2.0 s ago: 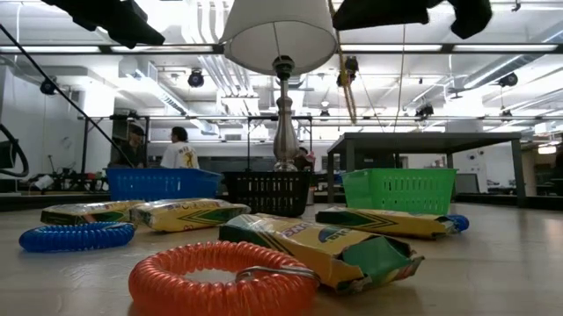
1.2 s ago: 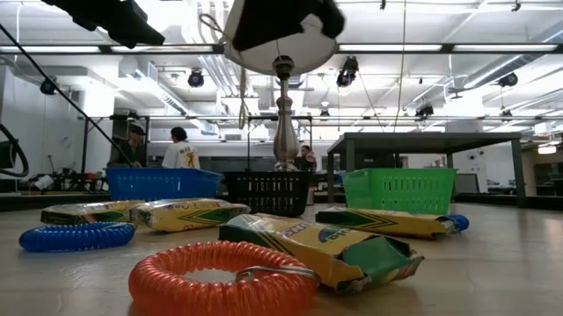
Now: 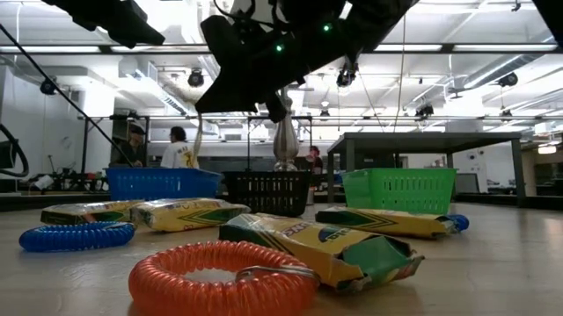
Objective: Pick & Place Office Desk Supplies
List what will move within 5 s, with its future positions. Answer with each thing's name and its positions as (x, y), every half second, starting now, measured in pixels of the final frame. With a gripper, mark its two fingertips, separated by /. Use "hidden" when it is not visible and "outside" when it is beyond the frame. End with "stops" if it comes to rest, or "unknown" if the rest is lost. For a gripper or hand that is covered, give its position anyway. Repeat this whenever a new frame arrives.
tan twine string: (198, 137) (207, 154) (184, 169) hidden hidden hidden hidden hidden hidden hidden hidden
robot's right gripper: (197, 109)/(197, 109) (205, 127)/(205, 127) (184, 151)/(184, 151) (186, 185)/(186, 185) (179, 169)/(179, 169) (179, 175)/(183, 176) (173, 172)/(181, 173) (175, 170)/(176, 170) (185, 161)/(185, 161) (214, 147)/(214, 147) (251, 131)/(251, 131)

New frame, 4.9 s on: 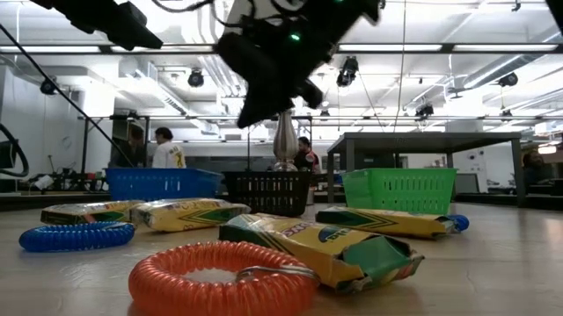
robot's right gripper: (242, 128)/(242, 128) (293, 99)/(293, 99) (368, 72)/(368, 72) (554, 124)/(554, 124) outside outside outside outside outside outside outside

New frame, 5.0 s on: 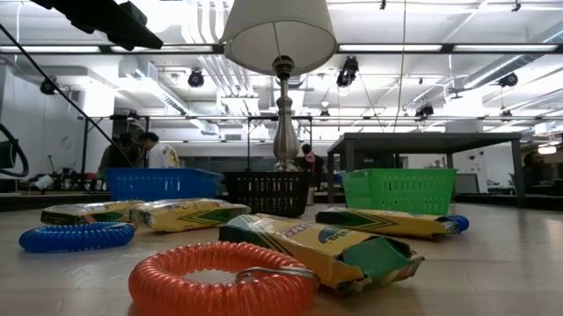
tan twine string: hidden hidden (479, 77) (456, 84) (415, 92) (367, 101) (311, 108) (242, 109) (204, 127) (184, 146) (174, 155)
robot's right gripper: outside outside (470, 4)/(470, 4) (431, 11)/(431, 11) (407, 17)/(407, 17) (366, 32)/(366, 32) (302, 41)/(302, 41) (246, 46)/(247, 46) (211, 59)/(211, 59) (175, 82)/(175, 82) (151, 125)/(151, 125)

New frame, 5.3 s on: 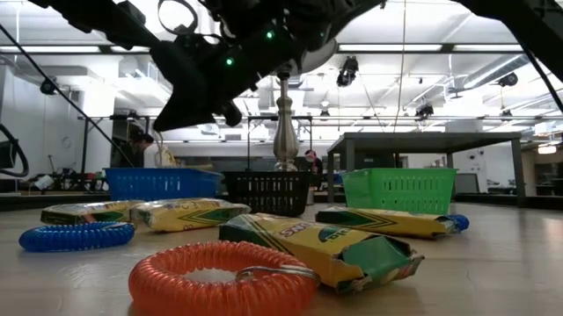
tan twine string: (170, 159) (170, 156) (163, 149) (160, 145) (163, 156) (166, 162) (169, 167) (172, 172) hidden hidden hidden
robot's right gripper: (156, 127)/(156, 127) (156, 119)/(156, 119) (147, 105)/(147, 105) (142, 94)/(142, 94) (153, 117)/(153, 117) (182, 156)/(182, 156) (186, 167)/(186, 167) (181, 163)/(184, 164) (177, 161)/(188, 165) (185, 143)/(195, 145) (225, 98)/(234, 104)

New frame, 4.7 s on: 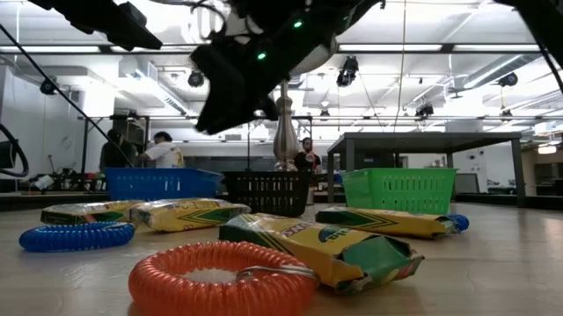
yellow and green crayon box: (385, 223) (385, 223) (385, 223) (385, 223) (385, 223) (385, 223) (385, 223) (388, 219) (392, 215) (392, 212) (364, 163)
robot's right gripper: (199, 129)/(208, 131) (247, 82)/(253, 90) (319, 44)/(321, 53) (326, 32)/(330, 47) (370, 104)/(383, 116) (379, 171)/(398, 176) (356, 184)/(376, 188) (357, 207)/(380, 211) (365, 223)/(386, 226) (367, 223)/(380, 225) (340, 169)/(353, 175)

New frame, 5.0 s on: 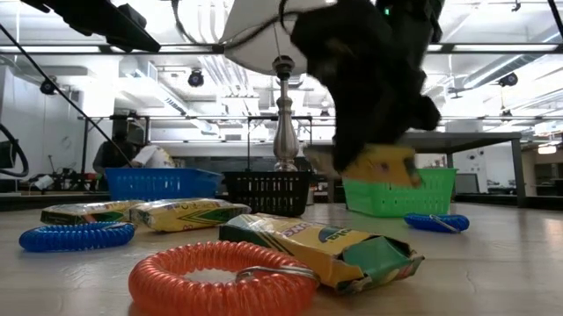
yellow and green crayon box: (364, 163) (296, 130) (280, 138) (280, 143) hidden hidden hidden hidden hidden hidden hidden
robot's right gripper: (340, 169)/(353, 175) (280, 131)/(293, 137) (264, 136)/(275, 142) (264, 143)/(277, 151) (261, 178)/(276, 184) (256, 176)/(275, 185) (253, 172)/(275, 182) (249, 135)/(263, 141) (237, 107)/(232, 107) (199, 101)/(193, 100) (196, 148)/(190, 141)

